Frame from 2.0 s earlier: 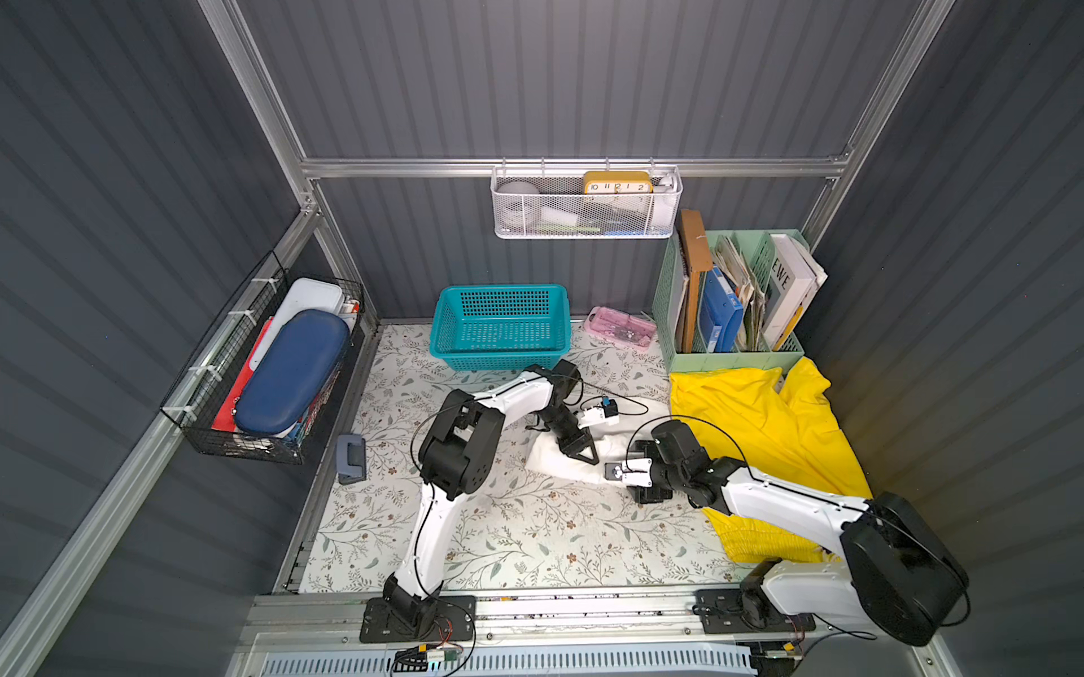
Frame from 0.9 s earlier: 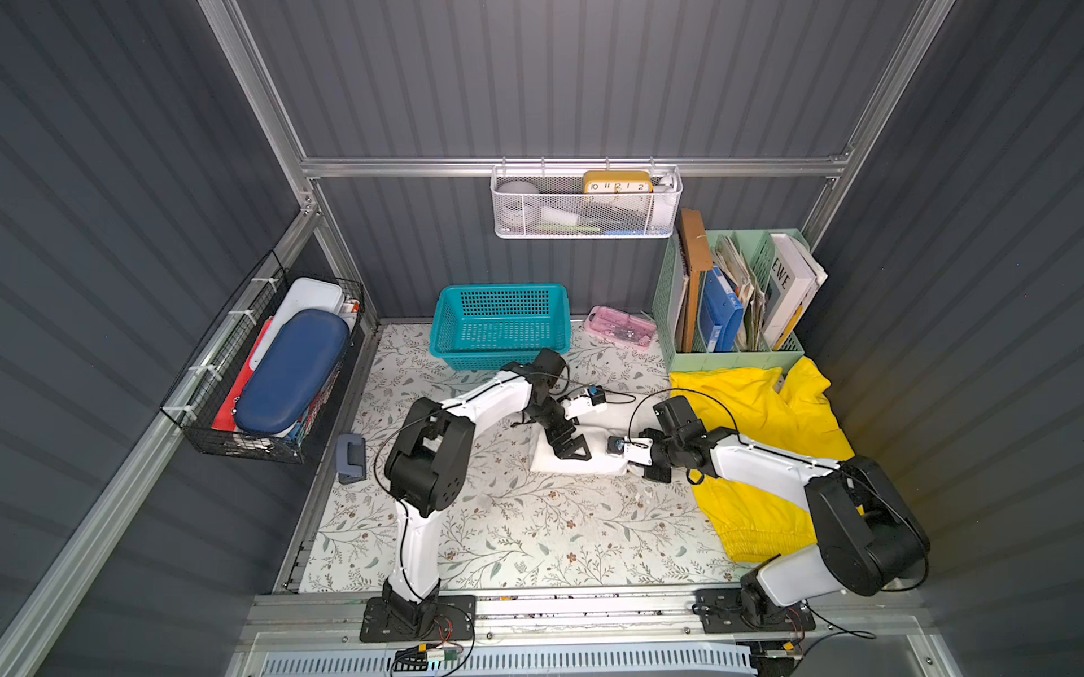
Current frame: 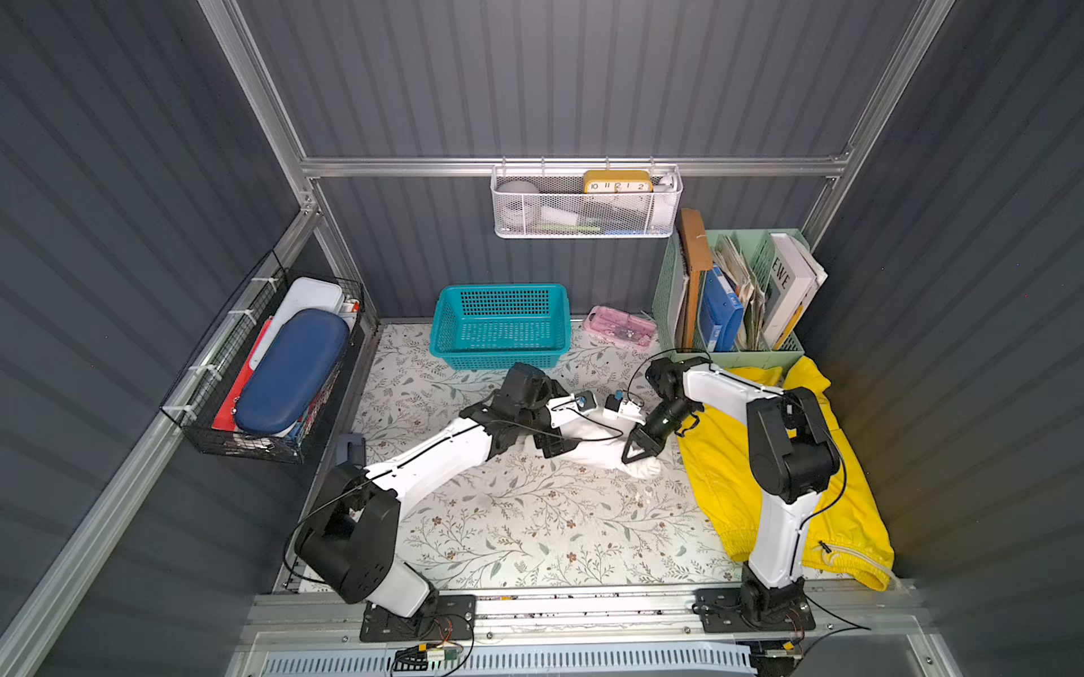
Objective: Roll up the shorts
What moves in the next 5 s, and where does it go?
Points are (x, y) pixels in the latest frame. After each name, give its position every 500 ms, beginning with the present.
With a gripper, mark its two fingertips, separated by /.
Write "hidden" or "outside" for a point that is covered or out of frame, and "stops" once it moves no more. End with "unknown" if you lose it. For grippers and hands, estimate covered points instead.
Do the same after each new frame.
robot's left gripper: (568, 396)/(579, 438) (596, 423)/(599, 466) (594, 447)/(595, 462) (592, 446)/(593, 456) (589, 439)/(591, 449) (591, 446)/(593, 455) (592, 444)/(595, 455) (593, 439)/(599, 458) (582, 426)/(591, 456) (566, 380)/(581, 417) (572, 390)/(583, 432)
robot's right gripper: (623, 461)/(624, 460) (625, 465)/(626, 464) (628, 465)/(628, 464) (633, 457)/(638, 444) (639, 445)/(647, 418) (628, 475)/(630, 437) (625, 476)/(626, 440) (626, 455)/(627, 444) (627, 447)/(627, 445) (625, 455)/(625, 453) (626, 455)/(626, 454)

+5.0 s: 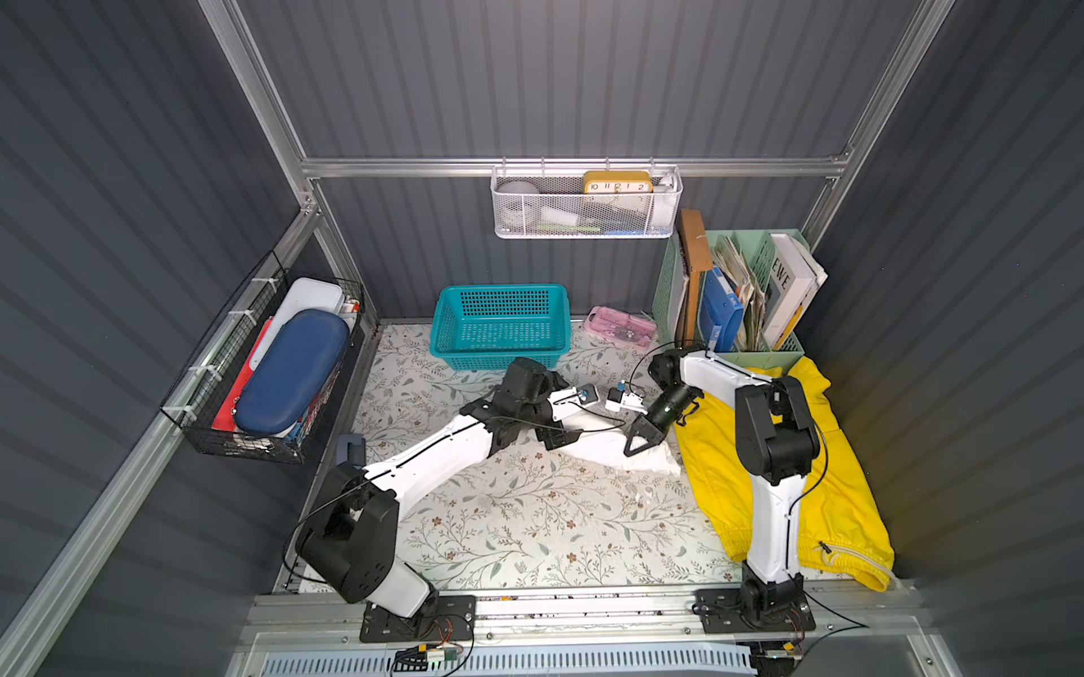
white shorts: (608, 445) (610, 446) (612, 446) (615, 447) (615, 445) (615, 435) (606, 419) (583, 341) (555, 311) (526, 325) (511, 331)
robot's left gripper: (568, 386)/(580, 428) (597, 419)/(598, 462) (604, 420)/(602, 461) (611, 424)/(610, 459) (613, 441)/(613, 445) (610, 426)/(610, 432) (589, 408)/(590, 414) (568, 318)/(570, 324) (513, 275)/(515, 280) (505, 316)/(507, 321) (502, 302)/(514, 332)
robot's right gripper: (626, 454)/(626, 454) (630, 457)/(630, 456) (630, 458)/(630, 458) (631, 458)/(631, 458) (630, 455)/(631, 455) (638, 427)/(640, 425) (653, 396)/(658, 392) (660, 388)/(660, 388) (632, 392)/(632, 392) (610, 363)/(610, 363) (570, 334)/(570, 334)

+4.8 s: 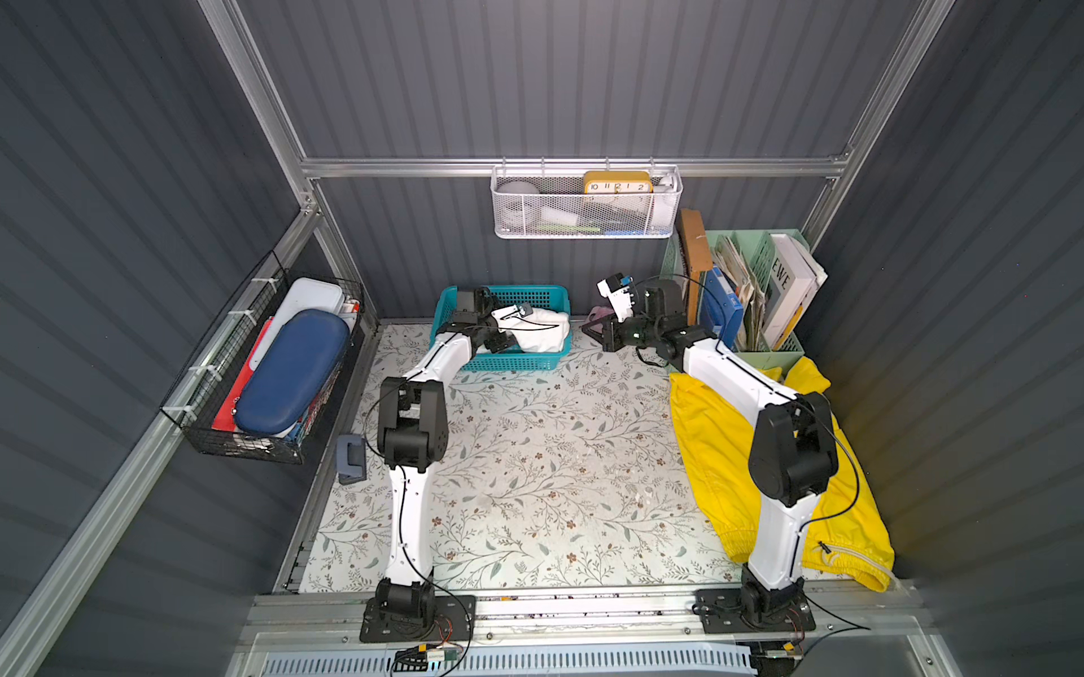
yellow shorts: (779, 471) (779, 471) (779, 471) (779, 471) (779, 471) (765, 469) (742, 465) (708, 463) (683, 468) (669, 471) (669, 470)
robot's left gripper: (503, 306)/(515, 334) (503, 299)/(516, 332) (503, 268)/(521, 303) (511, 242)/(539, 279) (567, 321)/(590, 351) (575, 371)/(597, 399) (571, 371)/(594, 397) (555, 360)/(583, 385) (535, 355)/(566, 376) (565, 378)/(572, 383) (589, 429)/(589, 429)
robot's right gripper: (582, 329)/(582, 329) (555, 326)/(555, 326) (561, 338)/(561, 338) (638, 366)/(652, 364) (675, 433)/(691, 432) (679, 444)/(688, 443) (655, 443)/(655, 443) (588, 435)/(588, 435) (560, 435)/(569, 433) (641, 405)/(645, 405) (688, 433)/(688, 433)

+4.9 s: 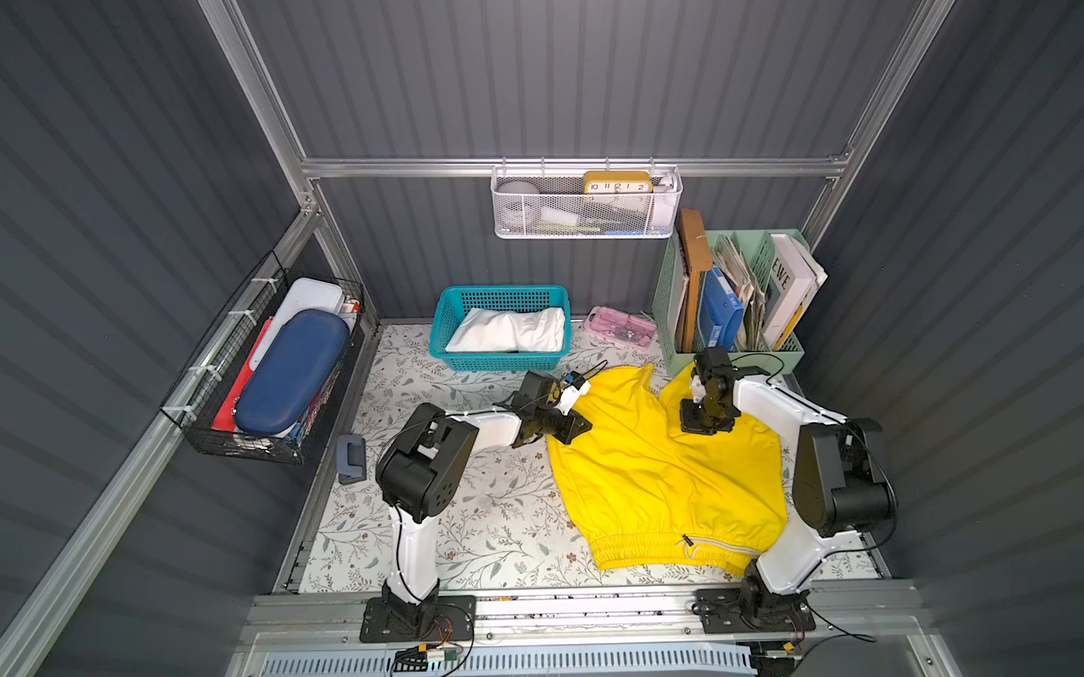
yellow shorts: (669, 471) (666, 469) (631, 469) (608, 467) (605, 465) (605, 465) (605, 465) (605, 465) (605, 465) (606, 464) (613, 461)
robot's left gripper: (590, 426)/(590, 426) (581, 440)/(581, 440) (543, 436)/(543, 436) (513, 429)/(513, 429) (514, 365)/(541, 375) (608, 406)/(632, 438) (668, 454)/(684, 496) (686, 488)/(696, 533) (688, 512)/(696, 558) (686, 532)/(686, 532) (697, 524)/(697, 524)
robot's right gripper: (689, 429)/(689, 429) (672, 442)/(672, 442) (639, 442)/(639, 442) (608, 439)/(609, 439) (646, 398)/(667, 400) (709, 405)/(734, 415) (708, 402)/(730, 413) (703, 400)/(725, 411) (700, 401)/(720, 412) (701, 407)/(705, 409) (712, 392)/(712, 392)

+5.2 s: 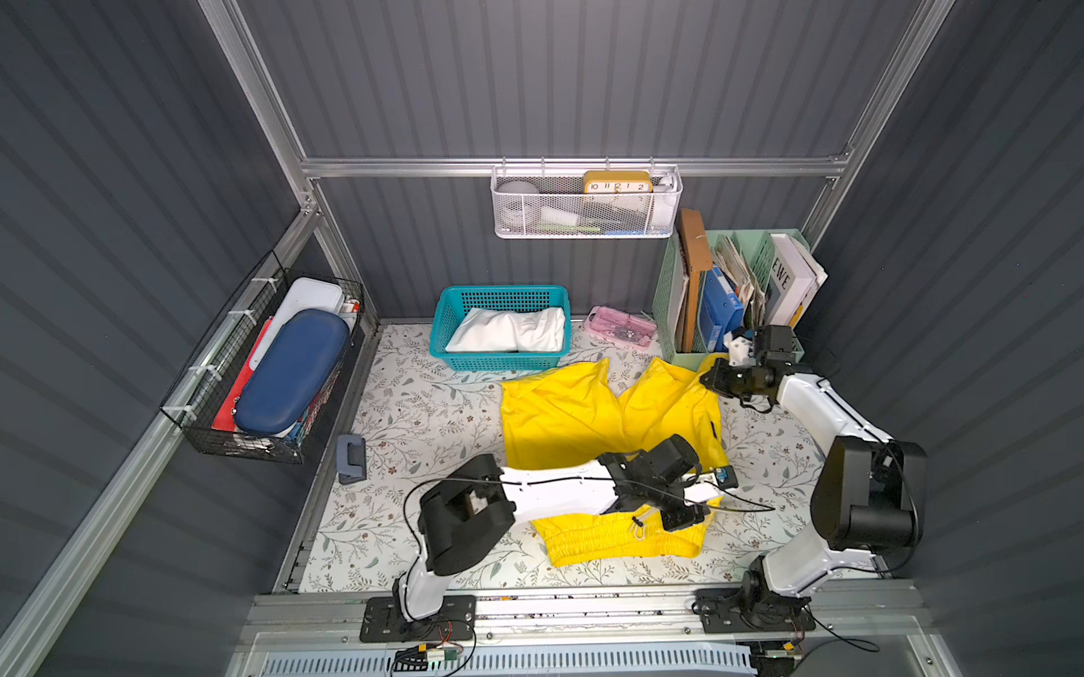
yellow shorts: (616, 460) (593, 458) (578, 459) (574, 462) (592, 460) (623, 455) (625, 452) (616, 449) (611, 445) (604, 439) (595, 435)
robot's left gripper: (707, 508)/(707, 508) (663, 493)/(663, 494) (606, 489)/(606, 490) (586, 490)/(586, 490) (599, 492)/(600, 493) (619, 475)/(628, 485) (597, 469)/(610, 482) (629, 454)/(656, 494) (614, 477)/(637, 512) (602, 479)/(609, 487) (576, 475)/(592, 489)
robot's right gripper: (700, 380)/(700, 380) (601, 373)/(601, 373) (564, 413)/(564, 413) (575, 416)/(575, 416) (618, 421)/(618, 421) (651, 392)/(651, 392) (628, 366)/(628, 366) (620, 363)/(620, 363) (618, 356)/(618, 356) (610, 351)/(610, 351) (592, 349)/(594, 349)

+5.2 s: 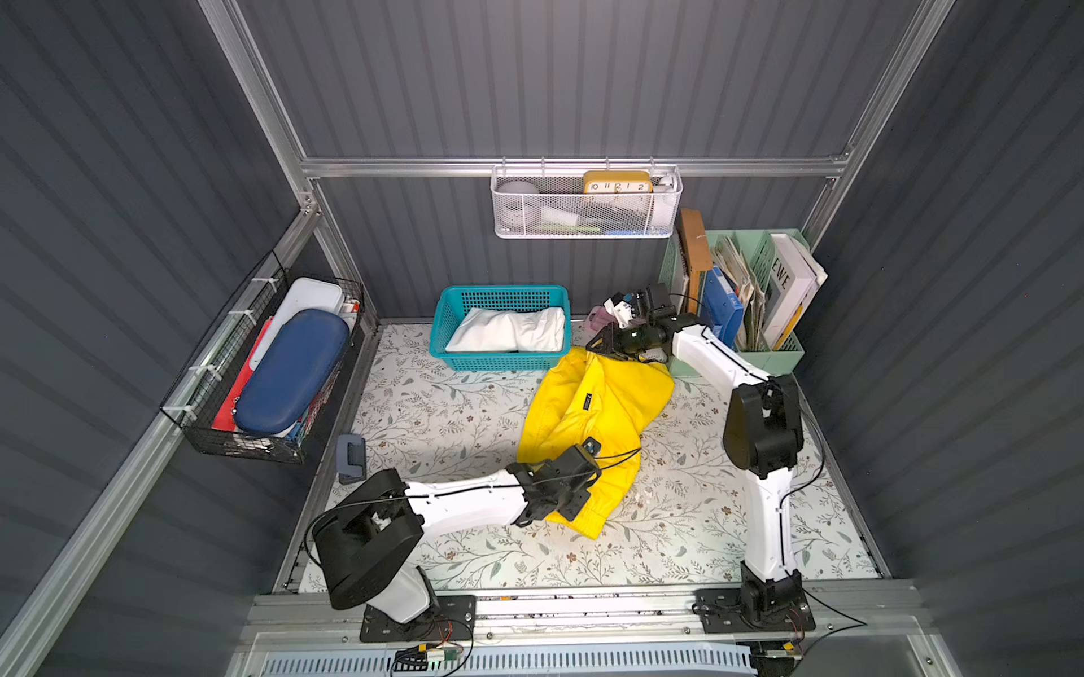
robot's left gripper: (569, 480)/(577, 487) (548, 465)/(582, 489) (562, 428)/(568, 431) (567, 430)/(567, 430) (580, 460)/(580, 460) (601, 481)/(601, 481) (597, 435)/(597, 435) (549, 447)/(549, 447) (550, 451)/(550, 451) (553, 451)/(553, 451) (578, 411)/(578, 411)
robot's right gripper: (586, 348)/(592, 350) (589, 350)/(611, 356) (608, 395)/(609, 396) (608, 457)/(608, 457) (639, 453)/(639, 453) (653, 437)/(653, 437) (629, 408)/(629, 408) (608, 415)/(608, 415) (586, 419)/(586, 419) (573, 421)/(574, 421) (595, 424)/(622, 422)

